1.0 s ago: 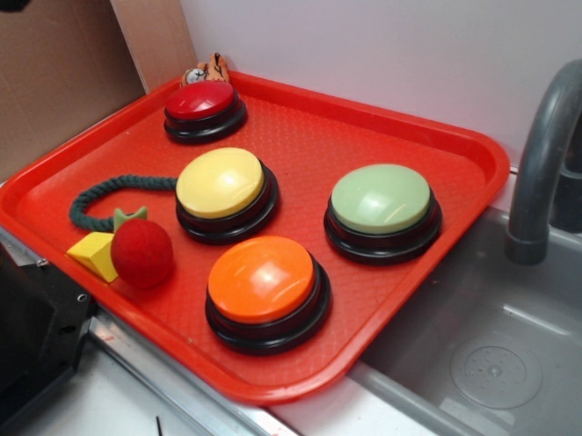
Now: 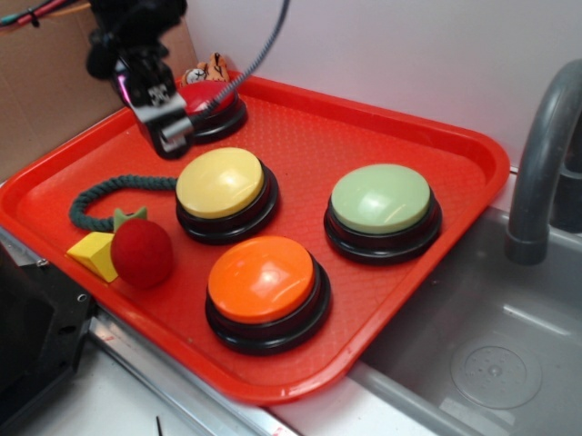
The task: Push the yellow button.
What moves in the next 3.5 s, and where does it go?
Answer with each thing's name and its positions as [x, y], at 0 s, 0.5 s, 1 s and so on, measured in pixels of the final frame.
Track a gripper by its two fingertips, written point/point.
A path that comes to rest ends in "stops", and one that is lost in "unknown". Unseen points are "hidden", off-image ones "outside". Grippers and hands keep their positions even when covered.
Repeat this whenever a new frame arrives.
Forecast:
robot's right gripper: [149, 107]/[180, 142] [201, 170]/[220, 211] [213, 165]/[232, 204] [191, 135]/[213, 176] [162, 100]/[188, 140] [176, 104]/[203, 144] [189, 108]/[214, 149] [169, 104]/[196, 143]

